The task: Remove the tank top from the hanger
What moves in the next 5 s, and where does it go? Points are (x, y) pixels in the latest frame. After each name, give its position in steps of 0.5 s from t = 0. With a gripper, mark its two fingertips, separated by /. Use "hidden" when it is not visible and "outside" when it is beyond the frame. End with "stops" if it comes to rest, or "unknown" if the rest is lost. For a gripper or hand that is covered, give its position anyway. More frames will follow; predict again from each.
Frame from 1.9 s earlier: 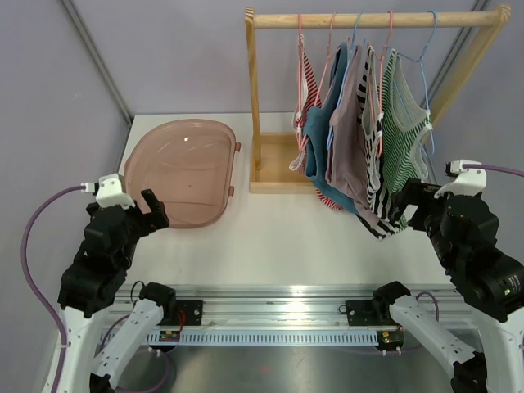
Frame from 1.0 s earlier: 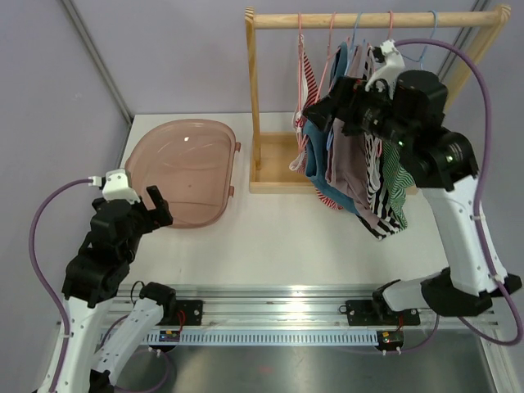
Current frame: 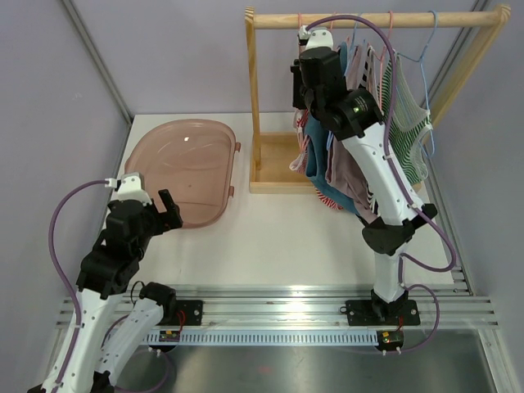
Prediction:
red and white striped tank top: (312, 131) (312, 129) (313, 127) (301, 168) (307, 193) (306, 209) (295, 210) (296, 219) (292, 255) (291, 261) (289, 261)
pink hanger: (300, 85) (302, 81) (311, 86) (312, 153) (315, 170) (319, 182) (322, 192) (331, 202) (332, 126) (343, 107) (322, 116)
robot's left gripper: (145, 213)/(177, 206) (146, 213)/(178, 206) (145, 212)/(177, 205) (173, 154)/(201, 159) (227, 135)/(255, 160) (255, 136)/(267, 144) (242, 137)/(242, 137) (234, 146)/(234, 146) (258, 198)/(258, 198) (246, 213)/(247, 213) (216, 203)/(245, 212)
robot's right gripper: (298, 91)/(303, 90) (301, 88)/(302, 88) (308, 77)/(309, 77) (321, 161)/(321, 161) (331, 186)/(331, 186) (332, 193)/(332, 193) (335, 210)/(335, 210) (354, 229)/(354, 229) (339, 174)/(339, 173) (344, 127)/(344, 127) (325, 140)/(325, 140)

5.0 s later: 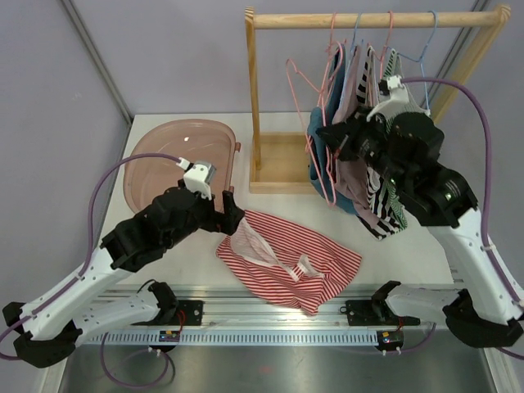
red and white striped tank top: (289, 261) (289, 261) (289, 261) (290, 261) (293, 262) (291, 254) (228, 182) (183, 163) (193, 183) stops
pink hanger: (320, 117) (299, 77) (295, 82) (294, 81) (291, 79) stops
robot's left gripper: (214, 203)/(243, 212) (205, 207)/(236, 215) (231, 219)/(260, 232) (276, 247)/(299, 267) (296, 274)/(297, 274) (291, 244)/(291, 245) (211, 164)/(212, 164) (165, 142)/(171, 141) (167, 146)/(197, 139) (162, 175)/(193, 173) (162, 186)/(193, 187)
robot's right gripper: (321, 130)/(321, 130) (296, 82)/(296, 82) (284, 89)/(308, 92) (344, 130)/(377, 125) (346, 186)/(374, 170) (350, 188)/(378, 172) (375, 168)/(408, 164) (364, 144)/(399, 141) (316, 100)/(344, 101) (316, 84)/(332, 85) (324, 88)/(325, 88)

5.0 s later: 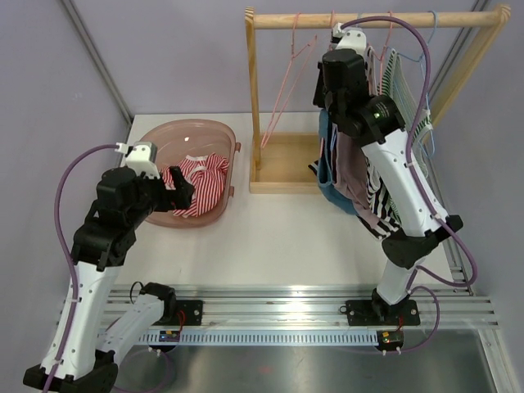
teal tank top: (333, 138) (336, 137) (339, 171) (344, 224) (335, 231) (328, 228) (309, 222) (305, 261) (296, 264) stops
pink hanger: (329, 84) (338, 89) (356, 135) (363, 189) (355, 196) (354, 200) (351, 207) (342, 150) (365, 129) (333, 91) (316, 80)
light blue hanger: (346, 84) (351, 84) (357, 84) (350, 84) stops
robot's left gripper: (162, 186)/(193, 187) (167, 184)/(197, 188) (165, 140)/(195, 160) (230, 117)/(255, 147) (281, 147)/(309, 171) (282, 153)/(282, 153) (230, 149)/(230, 149) (269, 222)/(270, 223) (249, 219)/(269, 238) (216, 212)/(246, 225) (221, 216)/(250, 229)
robot's right gripper: (325, 87)/(325, 87) (329, 91)/(330, 91) (359, 142)/(360, 142) (364, 203)/(365, 203) (352, 205)/(353, 205) (353, 205)/(354, 205) (365, 233)/(365, 232) (339, 176)/(339, 176) (355, 148)/(356, 148) (326, 90)/(327, 90) (311, 85)/(313, 85)

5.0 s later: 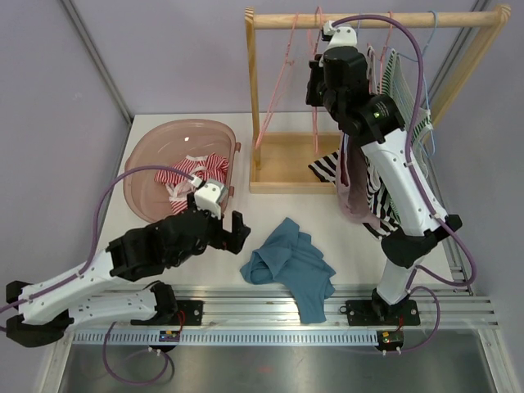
teal tank top: (293, 266) (293, 266) (293, 266) (294, 266) (279, 250) (226, 185) (180, 186) (174, 186) stops
mauve tank top: (354, 146) (354, 146) (354, 146) (354, 146) (354, 146) (354, 146) (354, 146) (354, 146) (354, 146) (354, 145) (359, 136)
pink hanger: (279, 80) (296, 81) (301, 81) (301, 80) (293, 81) (293, 82) (299, 82) (290, 82) (293, 82) (285, 79) (288, 78)
light blue hanger: (350, 84) (350, 84) (350, 84) (350, 84) (350, 84) (350, 84) (350, 84) (350, 84) (350, 84) (354, 83) (367, 82)
robot's left gripper: (221, 216)/(250, 229) (262, 230)/(289, 249) (280, 238)/(305, 258) (287, 265)/(299, 276) (277, 250)/(278, 250) (208, 169)/(209, 169) (152, 152)/(183, 144) (163, 167)/(194, 164) (179, 194)/(207, 194) (174, 198)/(203, 200) (172, 196)/(201, 199)
robot's right gripper: (311, 85)/(313, 85) (325, 75)/(329, 75) (328, 116)/(363, 113) (347, 163)/(378, 154) (352, 181)/(381, 170) (363, 176)/(396, 172) (358, 163)/(393, 161) (344, 135)/(373, 135) (337, 88)/(365, 89) (350, 87)/(351, 87) (360, 74)/(360, 74)

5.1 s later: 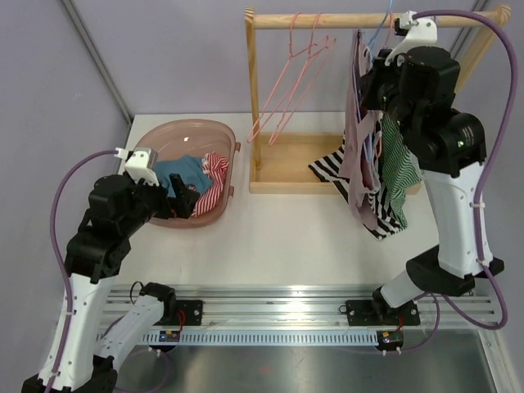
mauve tank top: (360, 133) (355, 164) (335, 202) (319, 219) (313, 216) (303, 226) (301, 246) (302, 255) (293, 260) stops
light blue hanger: (370, 82) (371, 128) (349, 156) (337, 167) (337, 180) (334, 170) (351, 141) (389, 133) (389, 129) (364, 99) (345, 77)
robot's left gripper: (169, 190)/(199, 193) (188, 132)/(216, 145) (239, 124)/(268, 150) (260, 130)/(291, 150) (264, 140)/(264, 140) (221, 139)/(221, 139) (273, 214)/(273, 214) (275, 220)/(275, 221) (261, 217)/(268, 222) (235, 211)/(261, 226) (219, 213)/(247, 227)
robot's right gripper: (362, 81)/(362, 81) (368, 137)/(368, 136) (355, 171)/(355, 171) (340, 180)/(340, 180) (343, 186)/(343, 186) (347, 207)/(347, 207) (341, 166)/(341, 166) (362, 176)/(362, 175) (371, 160)/(372, 160) (353, 101)/(353, 101) (335, 79)/(336, 79)

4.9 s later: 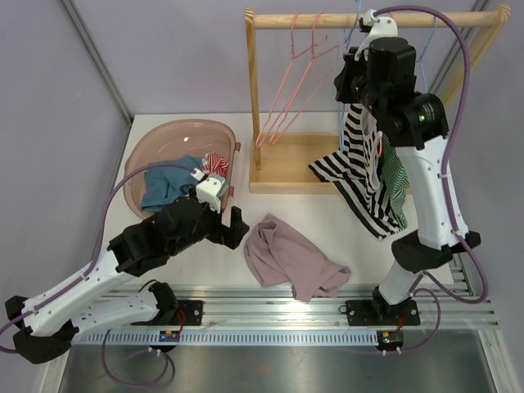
mauve tank top: (293, 260) (293, 260) (293, 260) (296, 260) (298, 260) (275, 239) (216, 176) (184, 167) (189, 183) stops
pink hanger: (306, 79) (302, 80) (312, 80) (314, 82) (314, 82) (318, 81) (316, 80) (317, 81) (318, 81) (318, 81) (313, 82)
light blue hanger: (346, 76) (341, 80) (337, 80) (338, 81) (337, 81) (344, 81) (344, 79) (342, 80) (340, 81) (337, 81) (335, 81)
robot's left gripper: (221, 213)/(248, 227) (223, 217)/(250, 231) (265, 237)/(289, 257) (284, 256)/(304, 278) (296, 269)/(296, 269) (263, 225)/(263, 225) (192, 153)/(193, 153) (156, 147)/(182, 142) (164, 159)/(195, 155) (180, 185)/(210, 188) (181, 193)/(210, 197)
robot's right gripper: (339, 81)/(339, 81) (334, 89)/(335, 89) (339, 95)/(376, 94) (357, 159)/(388, 150) (360, 186)/(387, 170) (361, 188)/(388, 173) (370, 174)/(402, 169) (379, 163)/(415, 167) (370, 136)/(409, 140) (370, 92)/(396, 95) (375, 96)/(376, 96)

